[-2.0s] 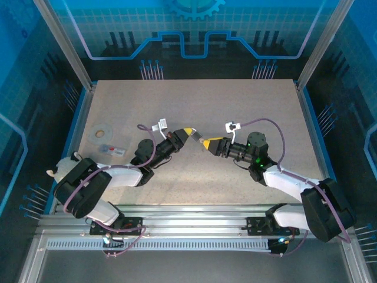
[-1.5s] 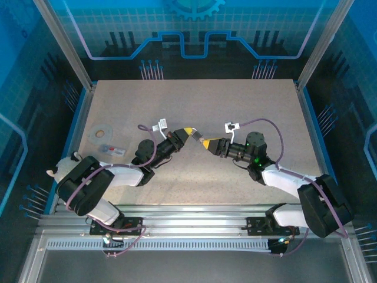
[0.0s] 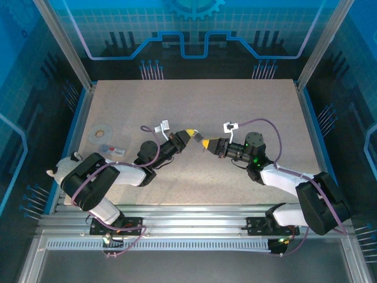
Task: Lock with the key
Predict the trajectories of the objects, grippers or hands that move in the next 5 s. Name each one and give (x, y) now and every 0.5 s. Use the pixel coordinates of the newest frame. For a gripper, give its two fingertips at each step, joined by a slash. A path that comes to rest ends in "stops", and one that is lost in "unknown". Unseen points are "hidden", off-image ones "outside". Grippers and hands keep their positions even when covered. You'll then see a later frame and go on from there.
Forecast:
black padlock: (198, 136) (198, 136) (198, 135) (196, 134) (194, 132) (189, 128) (186, 126) (187, 130) (188, 137) (188, 142) (188, 143)
silver keys on a ring: (204, 144) (203, 144) (203, 143) (201, 143) (200, 142) (198, 142) (198, 142) (201, 142) (206, 140) (209, 139) (211, 139)
robot's left gripper: (193, 131)/(193, 131) (193, 131)/(193, 131) (192, 131)/(192, 131) (190, 129)/(190, 129) (188, 127)/(188, 127) (182, 123)/(182, 123) (180, 121)/(180, 121) (181, 125)/(181, 125) (183, 133)/(183, 133) (184, 135)/(184, 135) (185, 138)/(185, 138)
robot's right gripper: (204, 142)/(205, 141) (204, 141)/(204, 141) (204, 141)/(204, 141) (202, 141)/(202, 141) (201, 140)/(201, 140) (200, 142)/(200, 142) (201, 142)/(201, 142) (204, 141)/(204, 141) (209, 139)/(209, 139) (211, 139)/(211, 139) (214, 139)/(214, 139)

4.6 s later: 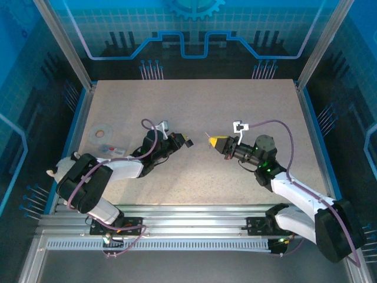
silver keys on a ring: (209, 139) (211, 139) (212, 139) (212, 139) (211, 139) (211, 140) (211, 140) (210, 140) (207, 143) (194, 141) (192, 142)
robot's left gripper: (184, 137)/(184, 137) (185, 138)/(185, 138) (187, 138)/(187, 138) (188, 139)/(188, 139) (187, 137)/(187, 137) (188, 137)/(188, 137) (188, 138)/(188, 138) (180, 140)/(190, 138) (169, 123)/(188, 120) (144, 133)/(163, 130) (140, 141)/(160, 138)
robot's right gripper: (212, 139)/(212, 139) (214, 138)/(214, 138) (215, 138)/(215, 138) (214, 138)/(214, 138) (214, 138)/(214, 138) (214, 139)/(214, 139) (213, 139)/(213, 139) (213, 140)/(213, 140) (207, 141)/(207, 141) (196, 139)/(196, 139) (192, 141)/(192, 141)

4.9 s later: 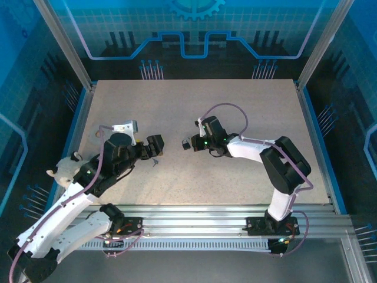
robot's right gripper: (193, 141)/(193, 141) (193, 143)/(193, 143) (192, 143)/(194, 142) (190, 141)/(201, 139) (209, 137)/(230, 137) (226, 148)/(248, 150) (226, 151)/(244, 154) (226, 151)/(241, 154) (226, 151)/(238, 153) stops

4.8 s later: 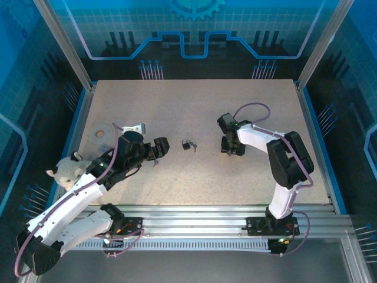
small blue padlock with keys: (229, 149) (229, 149) (229, 149) (226, 148) (224, 148) (217, 147) (208, 147) (203, 148) (201, 149) stops
robot's left gripper: (145, 146)/(165, 142) (145, 146)/(165, 142) (145, 146)/(165, 142) (145, 146)/(165, 142) (149, 147)/(168, 142) (160, 149)/(178, 143) (174, 148)/(191, 142) (184, 146)/(196, 140) (191, 145)/(198, 141) (194, 145)/(198, 143) (195, 145)/(197, 144)
robot's right gripper: (227, 150)/(236, 152) (229, 150)/(235, 151) (230, 150)/(234, 150) (230, 150)/(234, 151) (226, 150)/(229, 151) (216, 151)/(220, 151) (208, 150)/(212, 150) (205, 152)/(208, 151) (202, 152)/(206, 151) stops

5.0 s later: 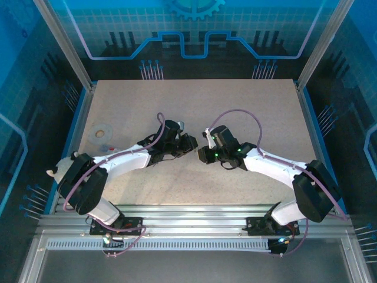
small blue padlock with keys: (199, 151) (199, 151) (199, 151) (199, 150) (199, 150) (199, 150) (199, 151) (199, 152) (195, 153) (193, 153) (189, 151)
robot's left gripper: (195, 145)/(197, 144) (196, 145)/(196, 145) (197, 145)/(197, 145) (197, 144)/(197, 144) (197, 145)/(197, 145) (197, 145)/(197, 145) (197, 144)/(197, 144) (196, 146)/(196, 146) (193, 147)/(195, 146) (190, 147)/(194, 144) (185, 144)/(190, 140)
robot's right gripper: (200, 154)/(204, 153) (200, 154)/(204, 153) (200, 154)/(204, 153) (200, 154)/(205, 152) (201, 151)/(206, 150) (200, 151)/(204, 150) (201, 152)/(204, 151) (201, 153)/(202, 153) (198, 155)/(198, 155) (195, 155)/(195, 155) (191, 152)/(191, 152)

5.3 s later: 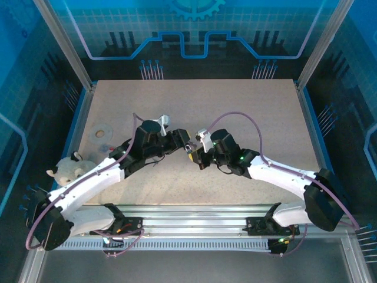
small blue padlock with keys: (189, 152) (192, 153) (191, 157) (191, 160) stops
robot's left gripper: (184, 139)/(189, 136) (171, 141)/(179, 140) (178, 149)/(184, 149) (183, 153)/(187, 154) (185, 155)/(189, 156) (186, 156)/(189, 157) (185, 156)/(187, 157) (185, 157)/(187, 158) stops
robot's right gripper: (192, 154)/(192, 154) (194, 156)/(194, 156) (193, 161)/(193, 161) (193, 162)/(193, 162) (193, 162)/(193, 162) (192, 162)/(192, 162) stops

